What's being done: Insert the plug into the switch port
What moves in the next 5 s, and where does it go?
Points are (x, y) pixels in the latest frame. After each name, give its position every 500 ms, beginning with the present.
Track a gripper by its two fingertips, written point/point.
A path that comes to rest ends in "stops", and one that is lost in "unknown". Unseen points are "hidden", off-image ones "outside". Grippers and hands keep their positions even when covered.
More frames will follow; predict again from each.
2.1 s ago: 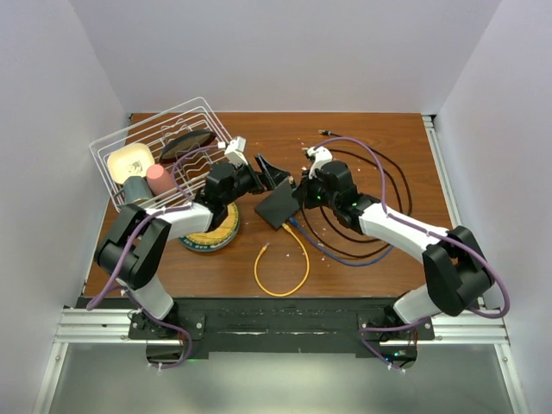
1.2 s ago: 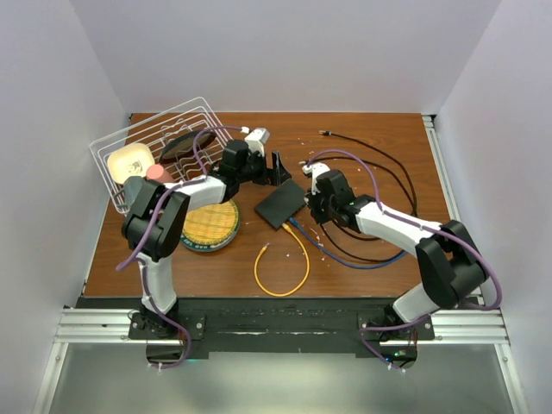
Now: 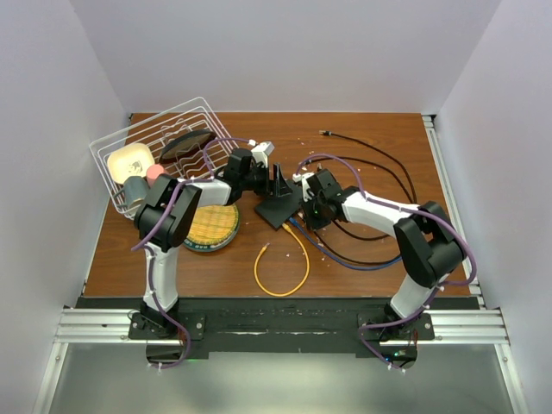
yellow cable: (283, 266) (283, 266) (283, 266) (283, 266) (282, 266) (271, 264) stops
robot's right gripper: (309, 227)/(309, 227) (308, 227)/(308, 227) (307, 226)/(307, 226) (308, 226)/(308, 226) (305, 227)/(305, 227) (301, 226)/(301, 226) (303, 224)/(303, 224) (301, 221)/(302, 221) stops

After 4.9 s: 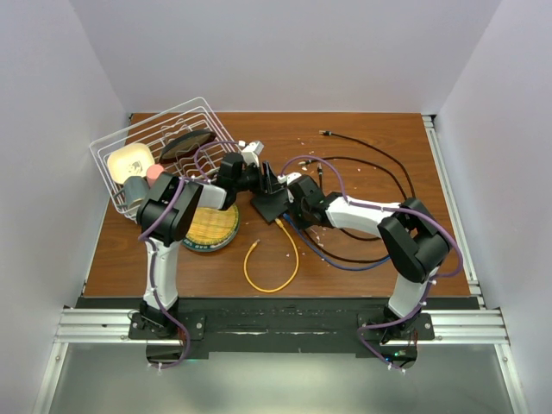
black network switch: (278, 200) (279, 201) (279, 201) (278, 202) (278, 203) (272, 208) (269, 213) stops
yellow cable: (273, 260) (266, 260) (265, 260) (267, 260) (270, 261) (280, 270) (282, 275) stops
robot's left gripper: (277, 186)/(286, 187) (280, 186)/(289, 188) (281, 187)/(288, 188) (280, 188)/(288, 190) (278, 190)/(286, 191) (267, 195)/(277, 196) (255, 196)/(275, 198) (249, 188)/(270, 192) (253, 188)/(273, 193) stops
robot's right gripper: (298, 222)/(298, 222) (297, 222)/(297, 222) (298, 222)/(298, 222) (297, 221)/(297, 221) (298, 222)/(298, 222) (295, 224)/(301, 221) (287, 207)/(313, 197) (308, 170)/(334, 168) (311, 177)/(329, 177) (320, 176)/(320, 176) (319, 175)/(319, 175)

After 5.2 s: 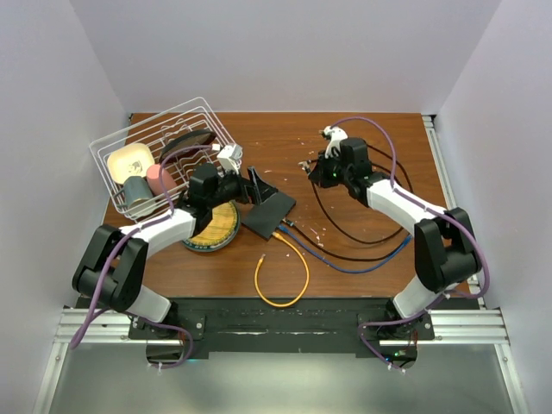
black cable: (357, 198) (353, 201) (352, 203) (351, 205) stops
robot's left gripper: (258, 185)/(276, 189) (271, 178)/(283, 183) (280, 179)/(285, 181) (286, 183)/(287, 184) (285, 184)/(285, 184) (279, 180)/(279, 180) stops
robot's right gripper: (310, 177)/(310, 177) (298, 193)/(298, 193) (293, 196)/(293, 196) (291, 198)/(291, 198) (285, 205)/(296, 195) (286, 197)/(302, 187) (286, 199)/(299, 191) (284, 201)/(292, 196) (283, 197)/(287, 195) stops

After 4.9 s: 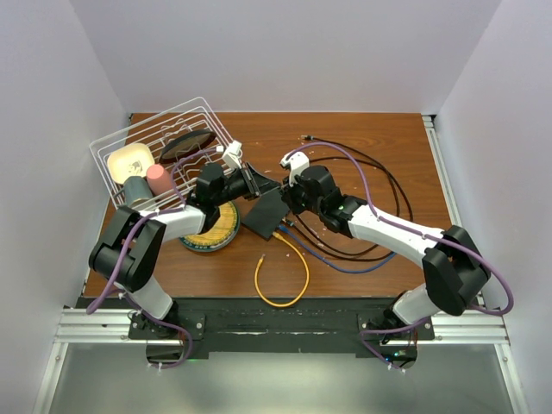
robot's left gripper: (279, 183)/(279, 183) (269, 182)/(281, 179) (249, 184)/(271, 182) (254, 193)/(275, 193) (268, 193)/(286, 195) stops
robot's right gripper: (284, 197)/(284, 197) (291, 199)/(291, 199) (303, 202)/(303, 202) (306, 216)/(306, 216) (309, 221)/(309, 221) (307, 226)/(307, 226) (305, 223)/(305, 223) stops

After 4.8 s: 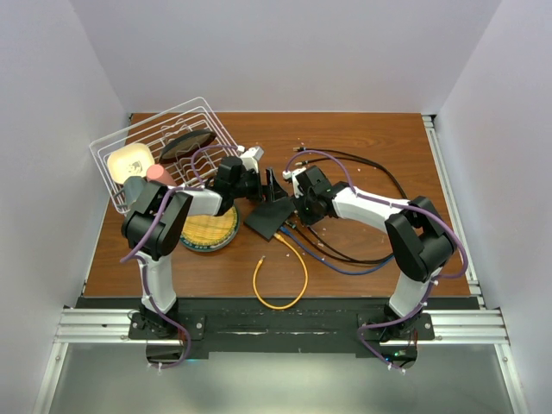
yellow cable: (280, 278) (278, 277) (264, 275) (258, 274) (251, 274) (252, 275) (252, 275) (250, 273) (247, 268) (245, 265) (265, 273)
blue cable: (343, 257) (342, 256) (339, 258) (337, 259) (335, 263) (335, 264) (335, 265) (334, 264) (333, 262) (332, 260) (342, 262)
robot's left gripper: (270, 192)/(287, 194) (269, 191)/(286, 193) (273, 190)/(287, 193) (277, 190)/(288, 194) (278, 193)/(288, 197) (279, 195)/(286, 198) (280, 195)/(285, 197) (280, 195)/(284, 197) (278, 191)/(283, 193) (278, 188)/(283, 190) (283, 194)/(294, 199)
robot's right gripper: (303, 222)/(303, 222) (300, 222)/(301, 222) (300, 226)/(300, 226) (299, 228)/(299, 227) (296, 232)/(296, 232) (298, 230)/(298, 230) (298, 230)/(298, 230) (296, 227)/(296, 227) (293, 224)/(293, 224) (291, 221)/(291, 221) (293, 213)/(304, 210)

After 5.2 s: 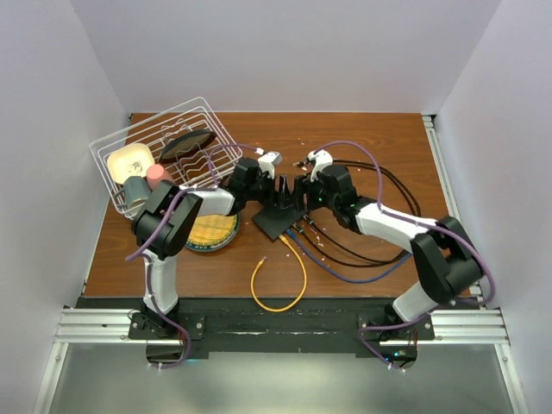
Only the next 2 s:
robot's left gripper: (280, 196)/(294, 201) (253, 172)/(277, 178) (234, 162)/(260, 170) (227, 164)/(254, 171) (225, 169)/(252, 177)
robot's right gripper: (290, 198)/(308, 192) (304, 177)/(332, 168) (326, 188)/(355, 179) (328, 189)/(358, 181) (339, 184)/(370, 181)

